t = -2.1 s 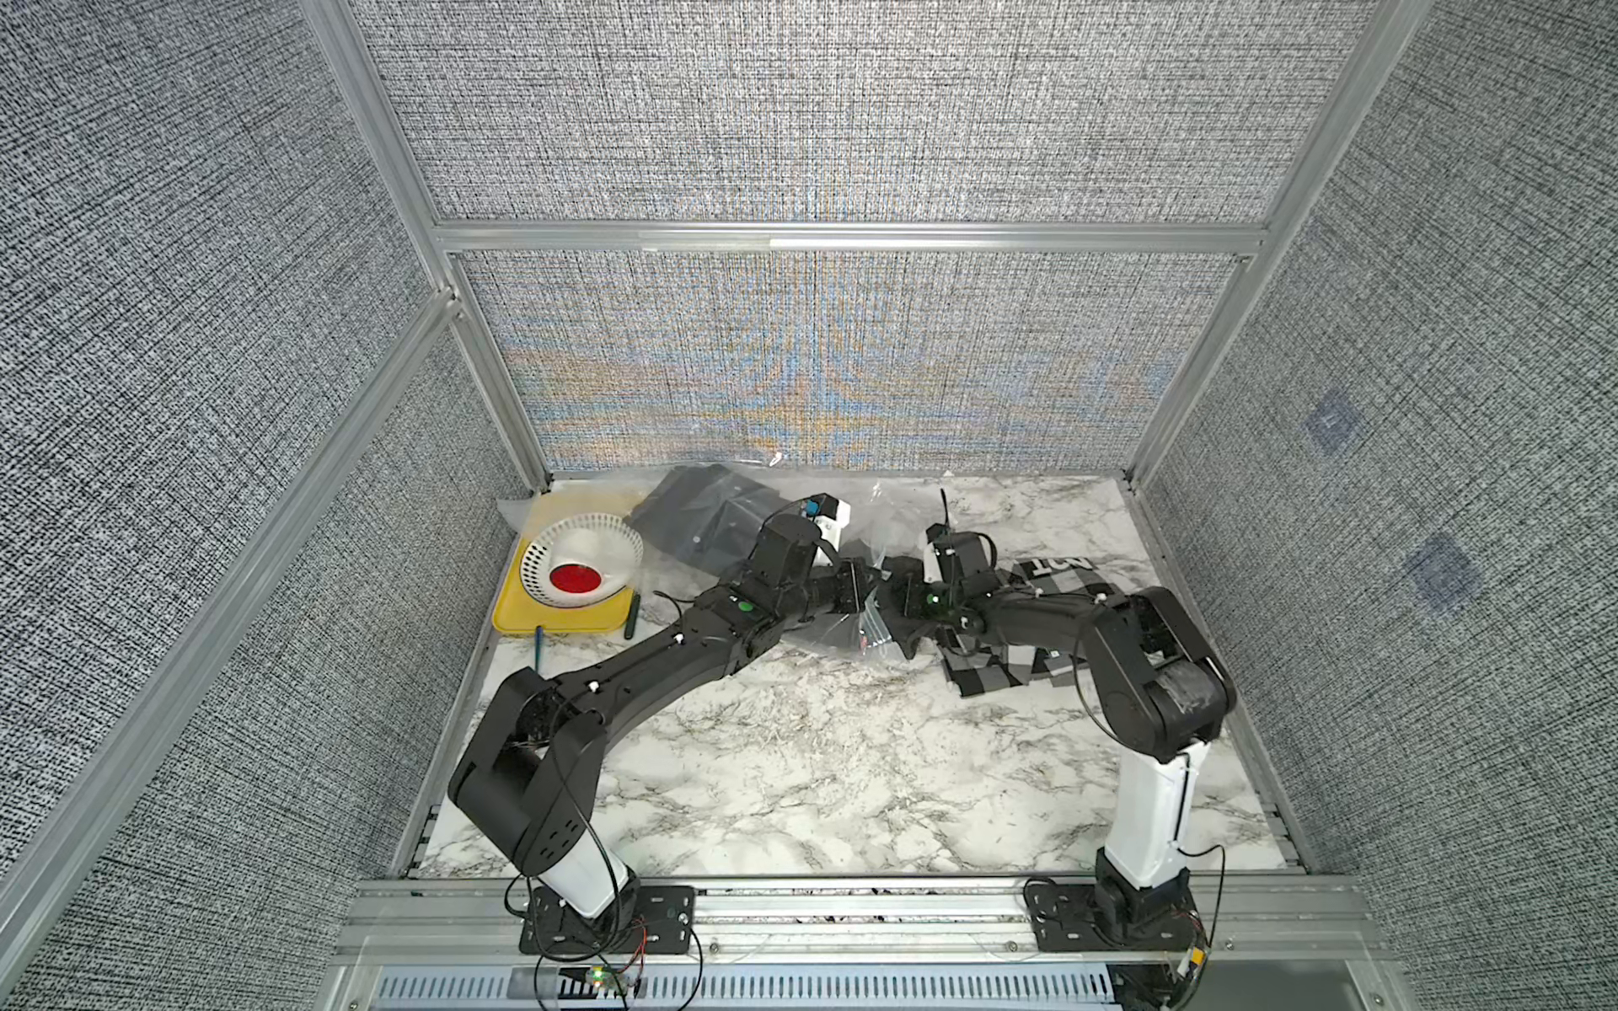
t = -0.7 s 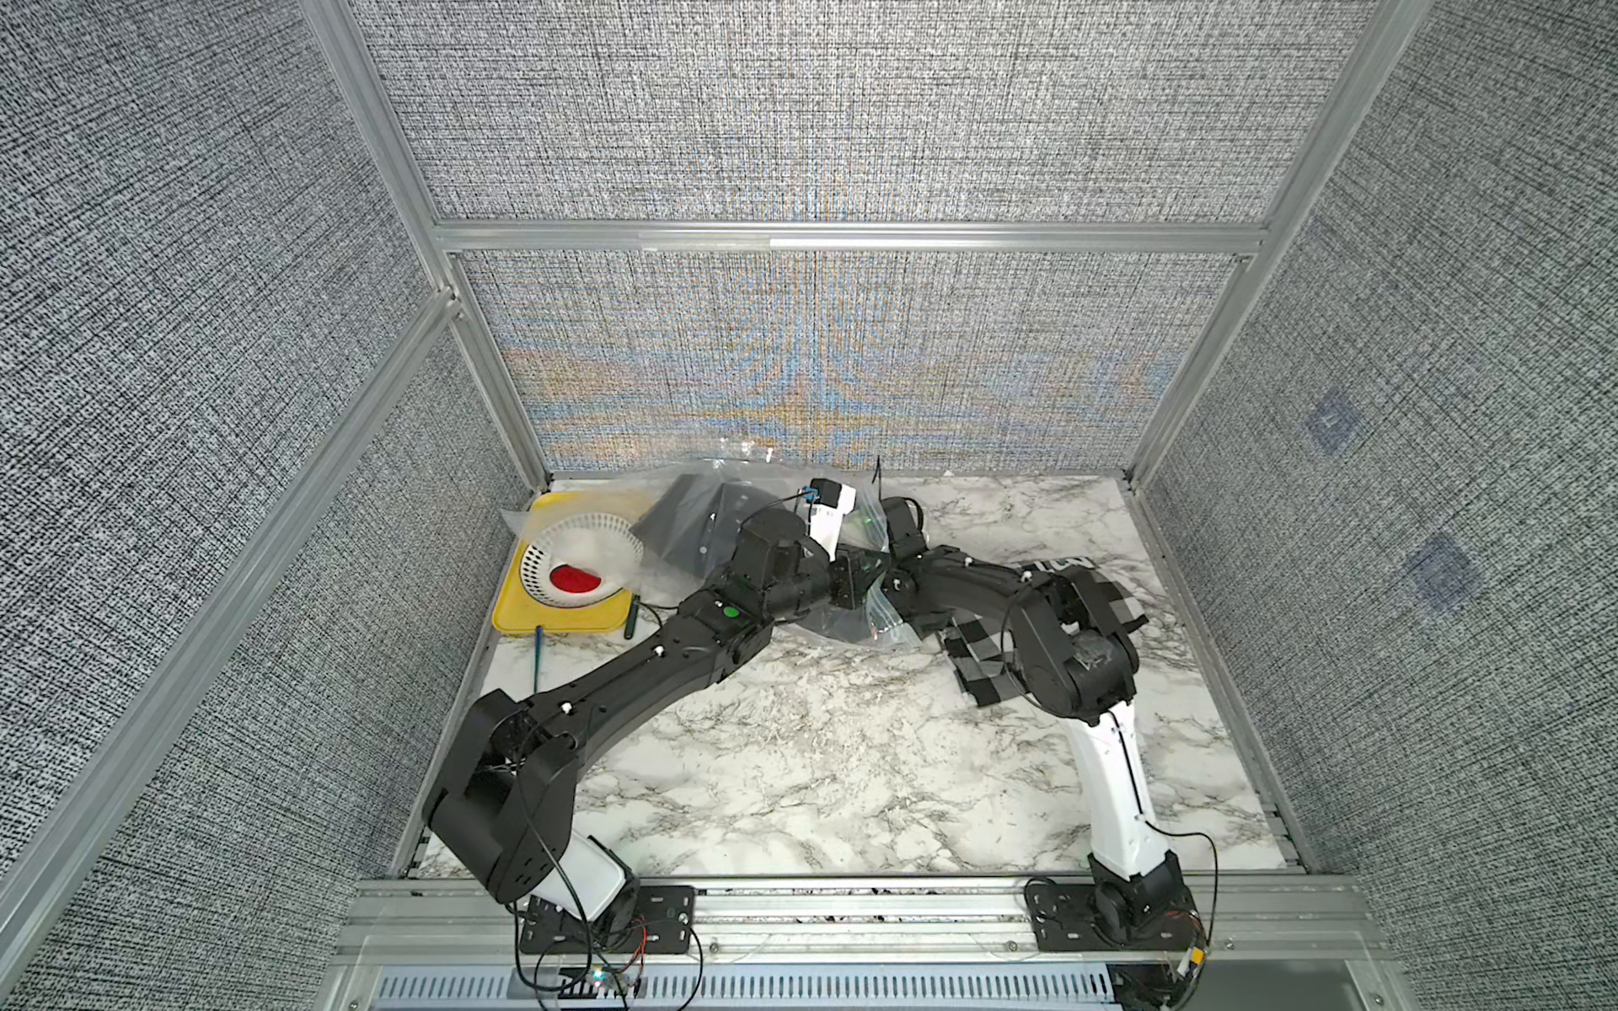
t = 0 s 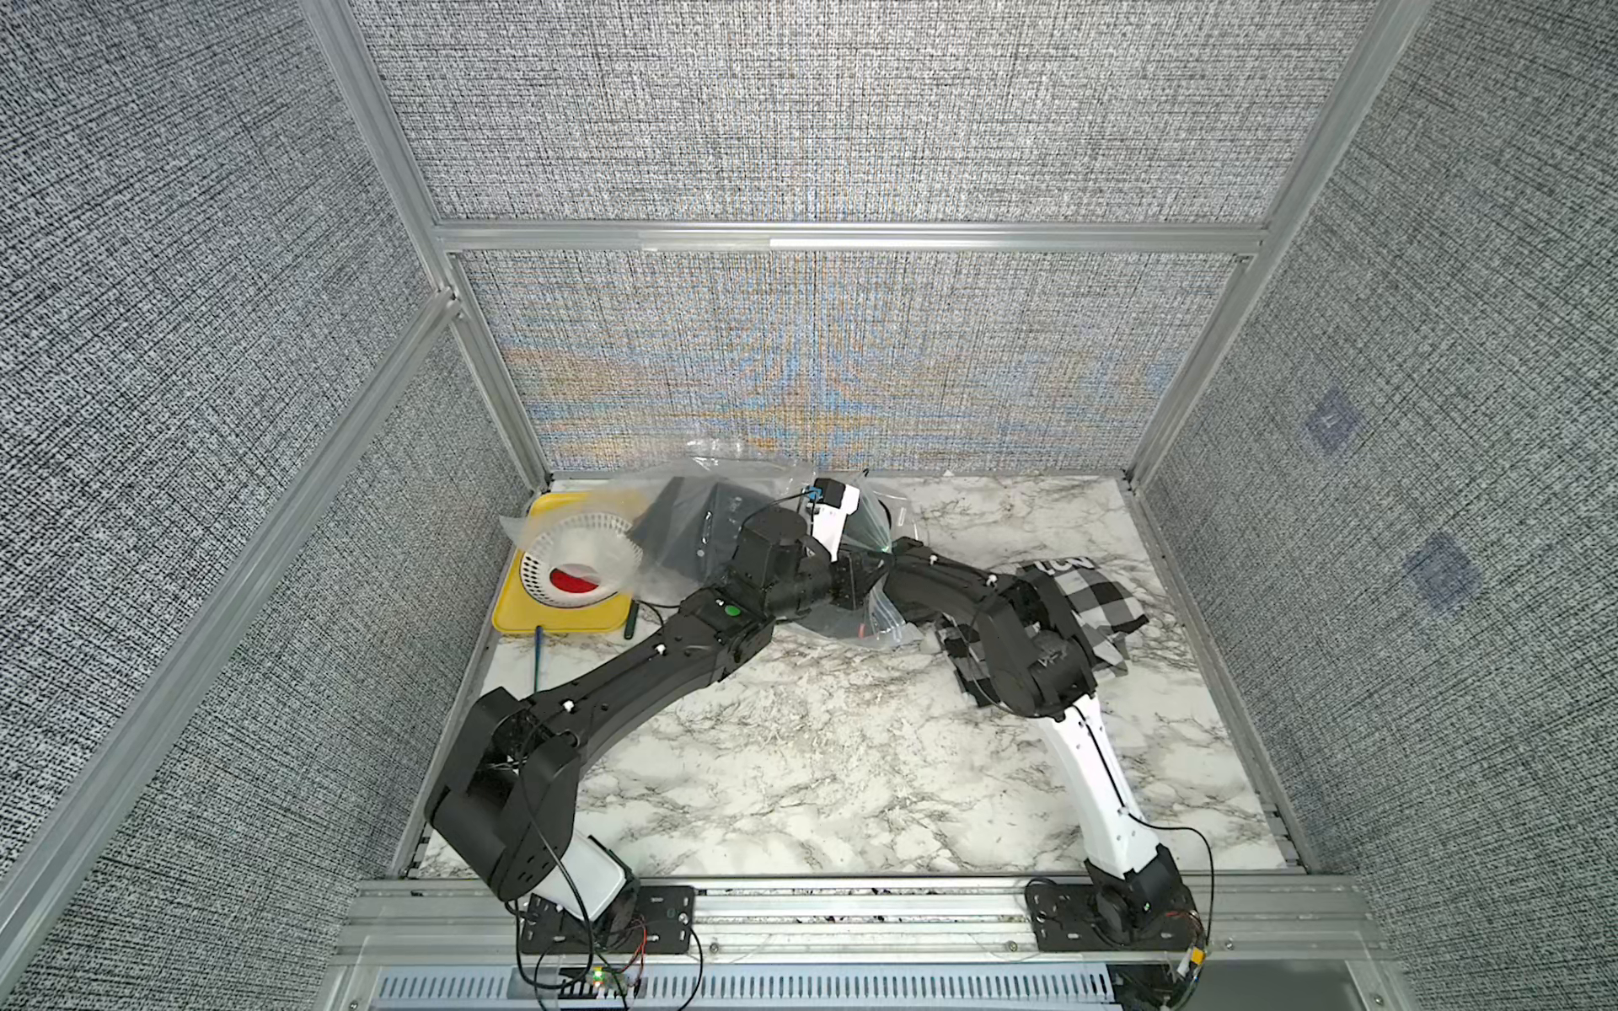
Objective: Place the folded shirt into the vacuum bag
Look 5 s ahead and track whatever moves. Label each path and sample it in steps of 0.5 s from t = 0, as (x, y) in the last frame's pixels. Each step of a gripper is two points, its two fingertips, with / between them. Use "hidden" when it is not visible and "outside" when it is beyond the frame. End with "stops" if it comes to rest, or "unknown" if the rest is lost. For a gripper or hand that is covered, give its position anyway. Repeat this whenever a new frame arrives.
clear plastic vacuum bag: (726, 538) (731, 538) (759, 548) (758, 549) (774, 551) (774, 543) (783, 546) (794, 555) (812, 573) (821, 584) (807, 564)
dark grey folded garment: (708, 531) (710, 533) (726, 543) (726, 543) (736, 541) (738, 549) (747, 562) (765, 580) (791, 603) (800, 613) (773, 586)
robot's left gripper: (892, 562)/(892, 562) (899, 566)/(899, 566) (918, 566)/(919, 566) (923, 577)/(923, 577) (945, 583)/(946, 583) (952, 575)/(952, 575) (960, 563)/(960, 563) (965, 570)/(965, 570) (937, 558)/(937, 559) (918, 533)/(919, 533) (976, 576)/(976, 576)
robot's right gripper: (802, 578)/(840, 560) (826, 581)/(838, 575) (846, 578)/(850, 577) (828, 545)/(831, 545) (794, 522)/(797, 523) (778, 514)/(781, 515) (763, 554)/(767, 555) (754, 548)/(757, 549) (785, 612)/(788, 612) (783, 614)/(786, 614) (763, 559)/(766, 560)

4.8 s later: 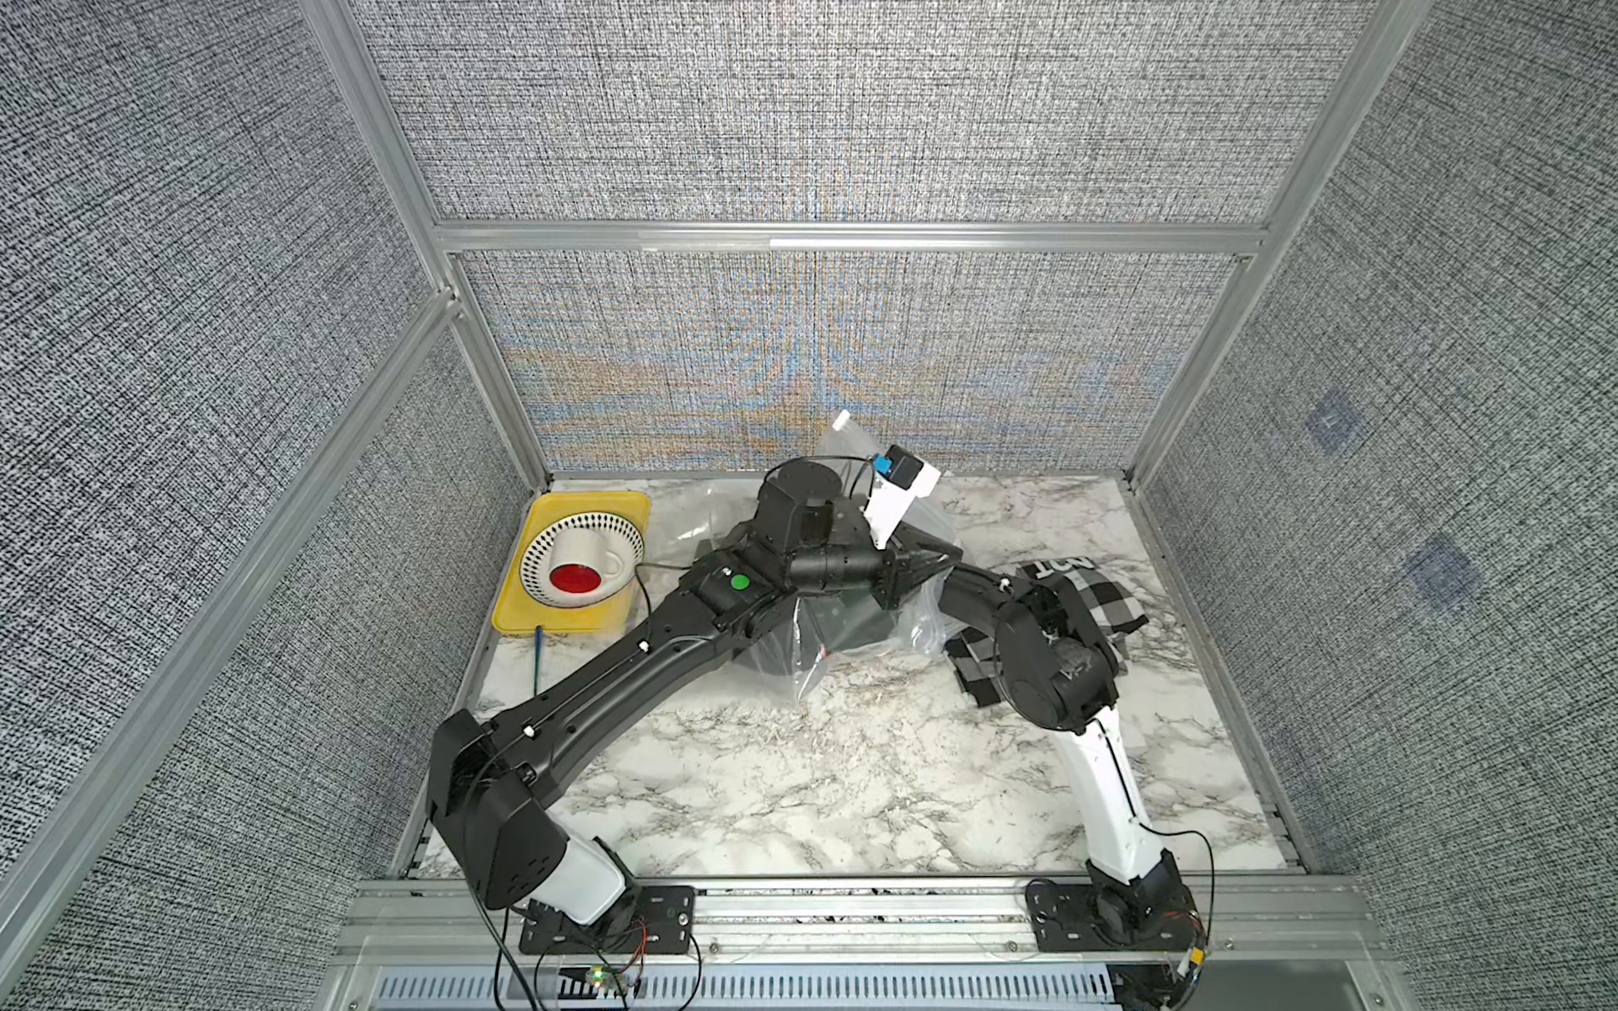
clear plastic vacuum bag: (812, 569) (799, 556) (791, 547) (783, 539) (779, 536) (781, 543) (781, 543) (781, 543) (773, 540) (759, 534) (751, 543)
dark grey folded garment: (786, 596) (753, 571) (740, 562) stops
robot's left gripper: (961, 557)/(961, 557) (980, 582)/(980, 582) (983, 587)/(983, 587) (978, 592)/(978, 592) (969, 598)/(969, 598) (961, 575)/(962, 575) (954, 570)/(954, 570) (941, 568)/(941, 568) (921, 567)/(921, 567) (901, 548)/(902, 548) (892, 542)/(892, 542)
robot's right gripper: (776, 586)/(780, 586) (746, 540)/(748, 541) (741, 513)/(743, 515) (726, 511)/(728, 513) (707, 529)/(710, 529) (736, 539)/(760, 549) (762, 577)/(783, 583) (785, 572)/(806, 579) (782, 571)/(800, 579) (781, 553)/(799, 562) (811, 577)/(833, 586)

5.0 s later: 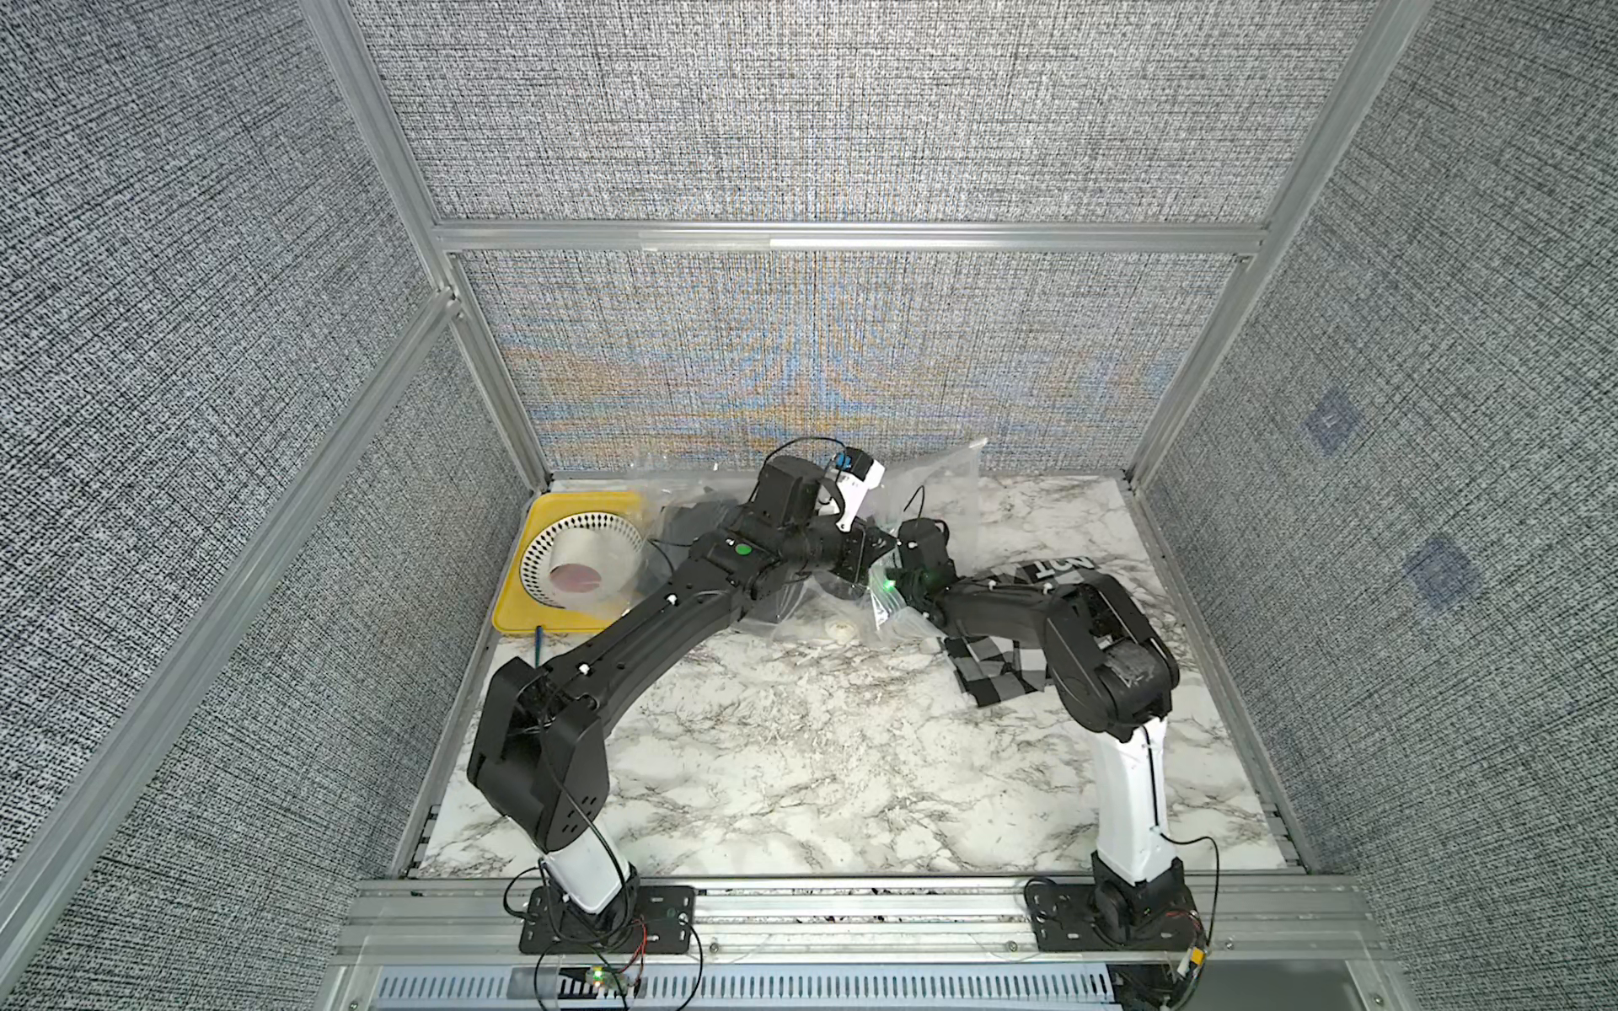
clear plastic vacuum bag: (751, 543) (753, 551) (762, 557) (766, 559) (766, 559) (766, 559) (766, 559) (771, 562) stops
black and white checkered shirt: (1036, 627) (1036, 627) (1034, 629) (1028, 635) (1027, 637) (1027, 636) (1036, 624) (1069, 627) stops
robot's left gripper: (891, 543)/(891, 543) (885, 549)/(885, 549) (864, 567)/(864, 567) (857, 569)/(857, 569) (850, 575)/(851, 575) (847, 579)/(847, 579) (850, 578)/(851, 578) (901, 617)/(902, 617) (918, 652)/(918, 652) (895, 646)/(896, 646) (911, 651)/(911, 652)
robot's right gripper: (815, 578)/(837, 587) (845, 574)/(867, 581) (889, 584)/(923, 589) (1002, 580)/(1045, 596) (973, 589)/(1017, 596) (944, 607)/(990, 610) (982, 590)/(1008, 594) (1011, 584)/(1044, 595) (993, 587)/(1030, 595) stops

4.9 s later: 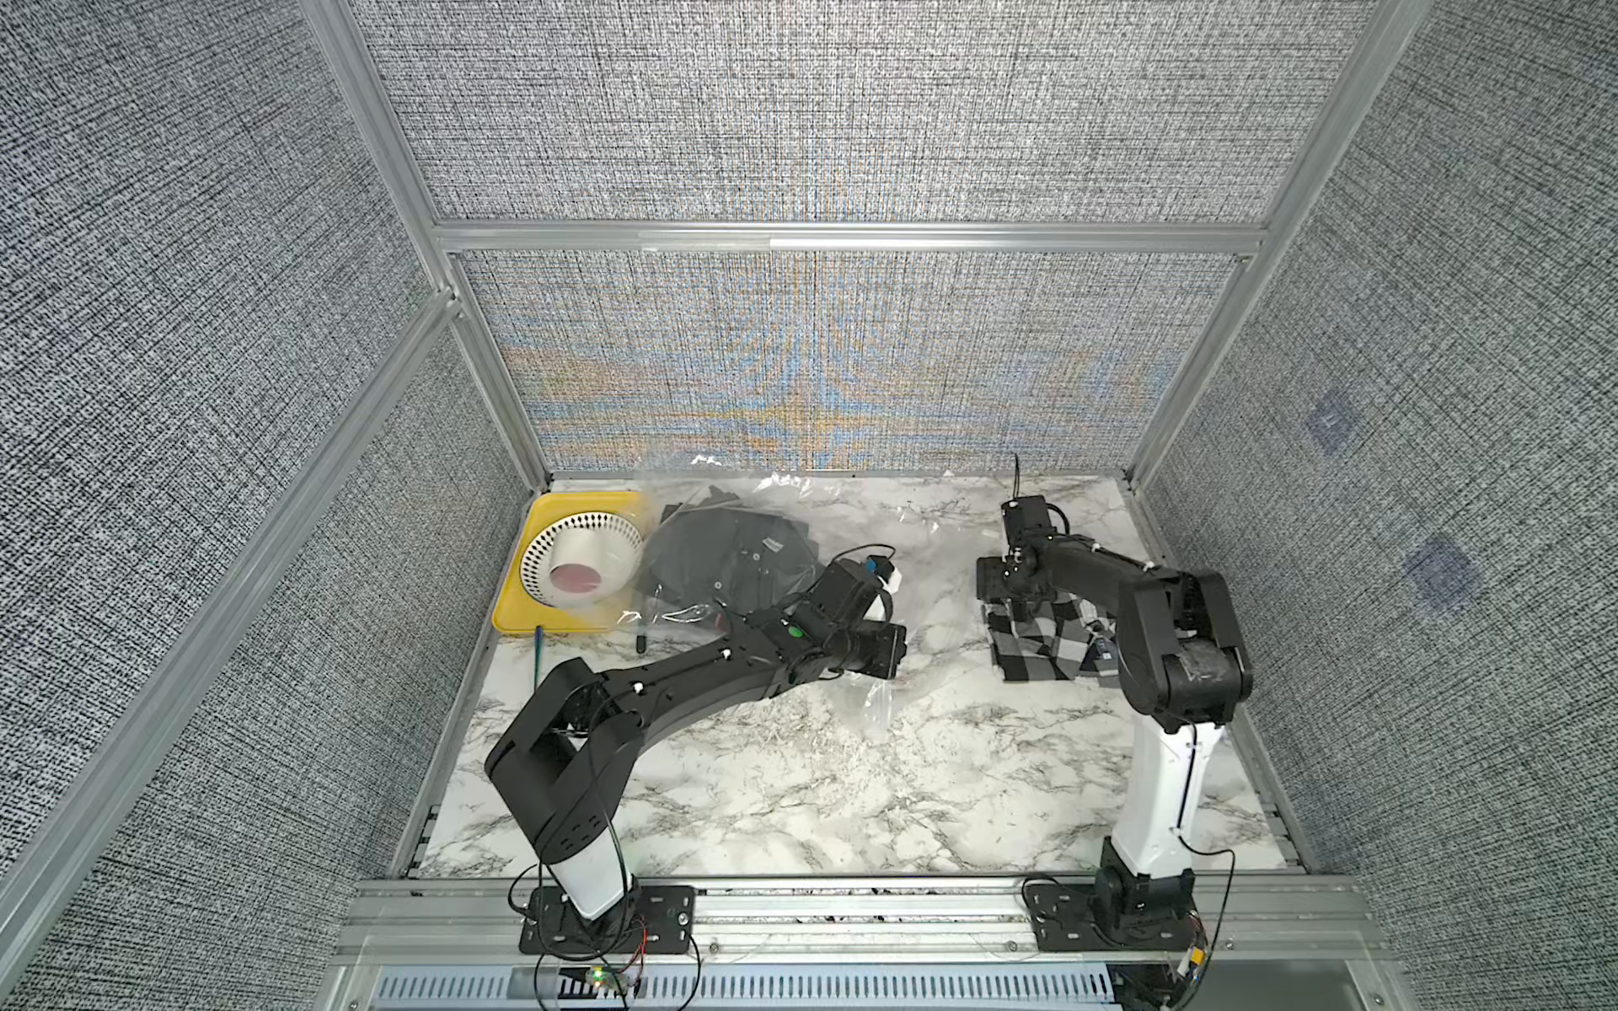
clear plastic vacuum bag: (776, 569) (786, 569) (796, 569) (796, 569) (796, 569) (796, 569) (796, 569) (796, 567) (796, 566) (802, 566) (812, 566)
black and white checkered shirt: (1067, 627) (1085, 634) (1095, 660) (1057, 637) (1026, 637) (1023, 634) (1020, 607) stops
robot's left gripper: (903, 652)/(903, 652) (941, 638)/(941, 638) (958, 642)/(958, 642) (953, 649)/(953, 649) (958, 630)/(958, 630) (963, 625)/(963, 625) (960, 649)/(961, 649) (966, 637)/(967, 637) (971, 632)/(971, 632) (987, 610)/(988, 610) (1004, 608)/(1005, 609)
robot's right gripper: (986, 588)/(1030, 589) (1033, 595)/(1039, 596) (1028, 611)/(1034, 613) (1007, 583)/(1011, 585) (983, 589)/(986, 593) (965, 586)/(968, 589) (957, 545)/(959, 550) (942, 575)/(952, 587) (968, 586)/(999, 605) (1023, 623)/(1059, 644) (1039, 636)/(1073, 655)

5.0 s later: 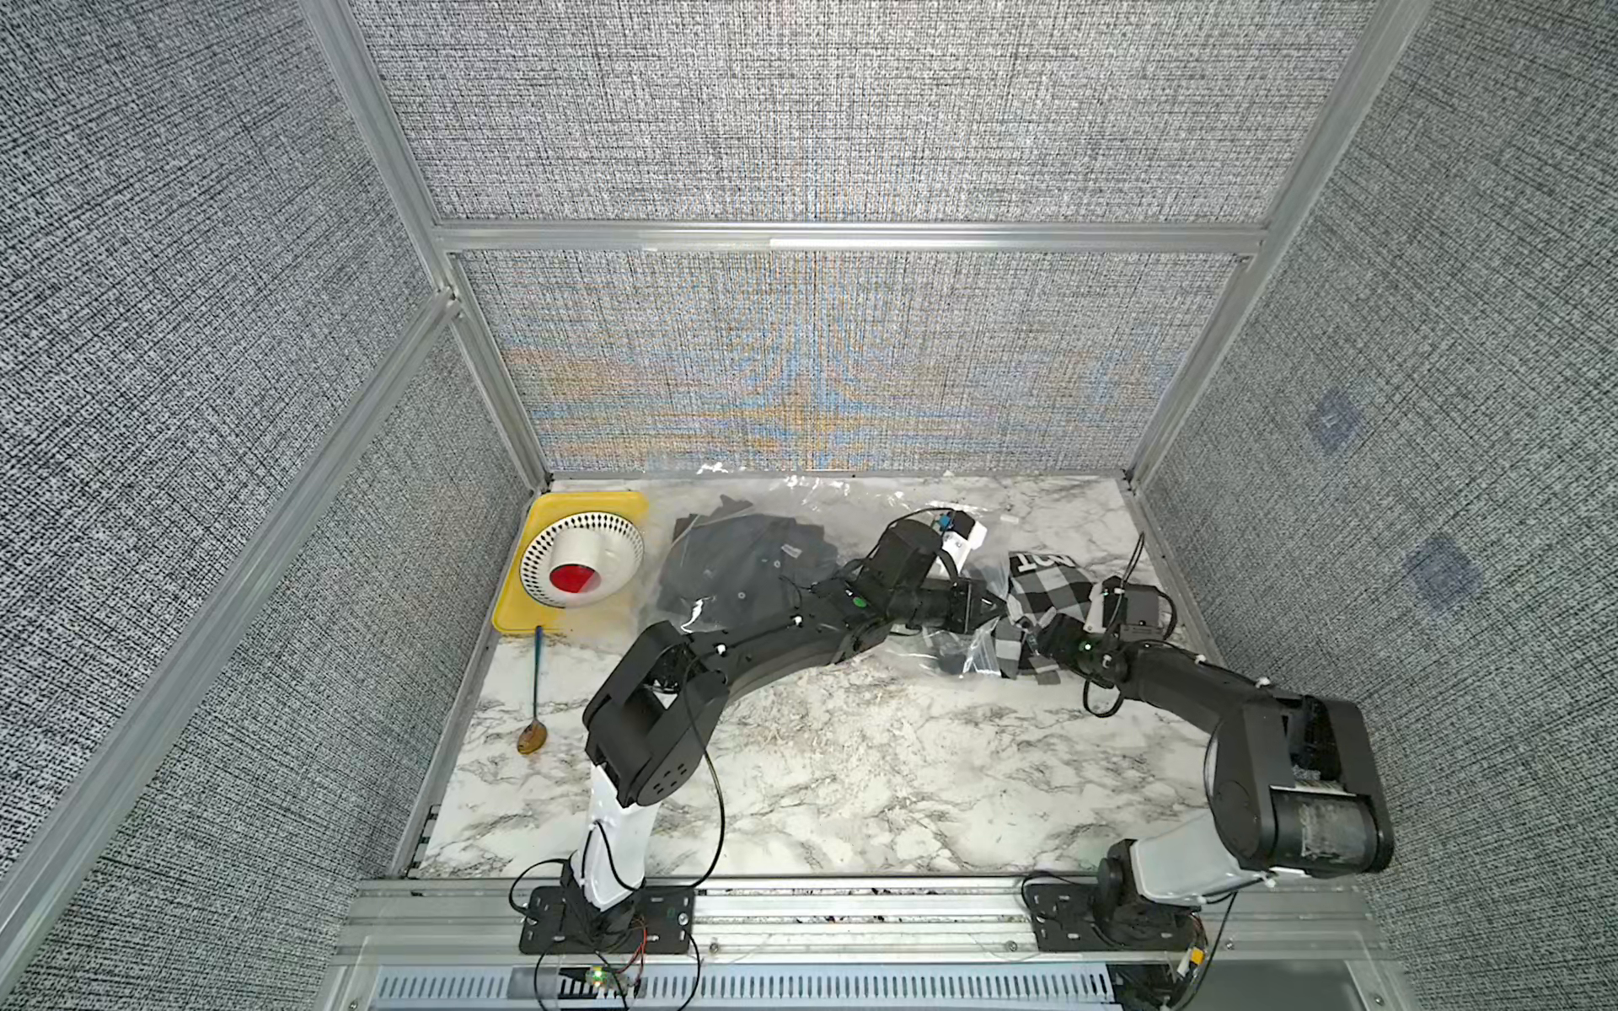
robot's left gripper: (1004, 608)/(1005, 609) (1002, 619)/(1002, 619) (996, 630)/(997, 630) (993, 634)/(994, 634) (975, 628)/(975, 629) (970, 625)/(971, 625) (969, 626)/(969, 626) (974, 622)/(974, 622) (976, 629)/(976, 629) (978, 617)/(978, 617) (978, 590)/(978, 590)
robot's right gripper: (1039, 636)/(1073, 655) (1048, 656)/(1049, 657) (1018, 637)/(1019, 637) (1042, 623)/(1077, 642) (953, 636)/(983, 642) (937, 644)/(971, 646) (954, 637)/(957, 637) (950, 612)/(953, 613) (933, 640)/(936, 641) (943, 619)/(975, 627) (931, 592)/(962, 592)

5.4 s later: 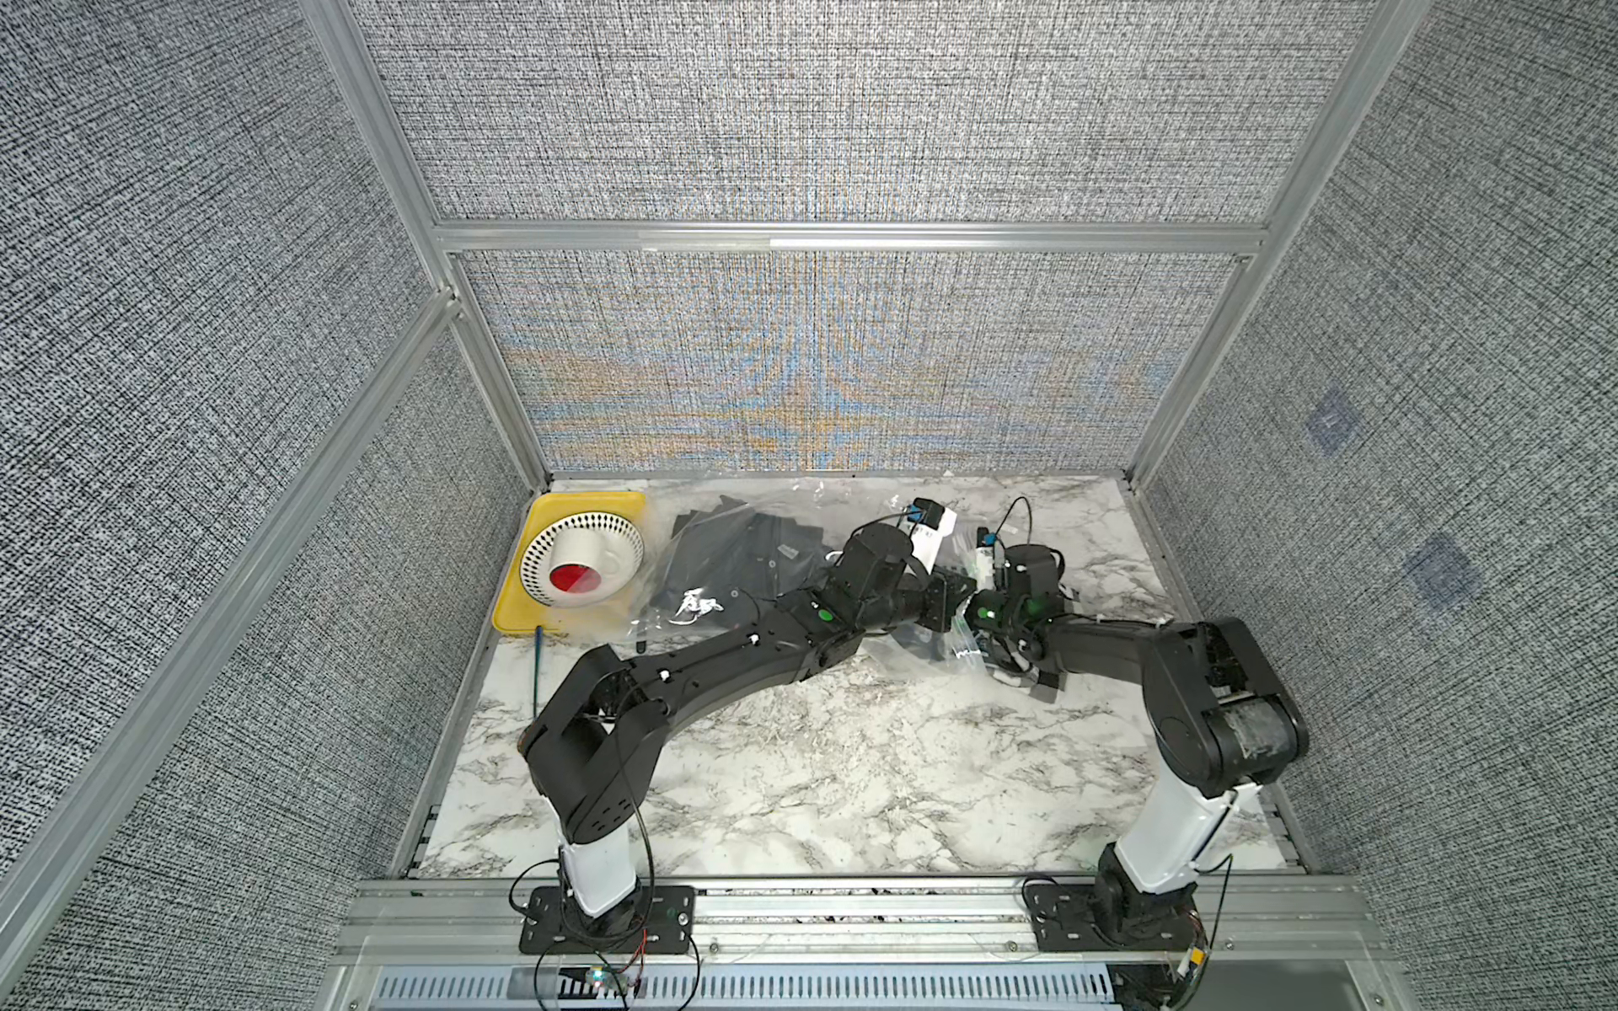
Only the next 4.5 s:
clear plastic vacuum bag: (796, 569) (799, 569) (806, 568) (824, 566) stops
black and white checkered shirt: (991, 629) (995, 629) (1000, 629) (1010, 634) (1032, 651) stops
dark grey folded garment: (741, 564) (741, 564) (748, 562) (773, 554) stops
robot's right gripper: (907, 596)/(942, 594) (890, 581)/(935, 577) (879, 591)/(926, 583) (926, 590)/(933, 590) (929, 609)/(965, 608) stops

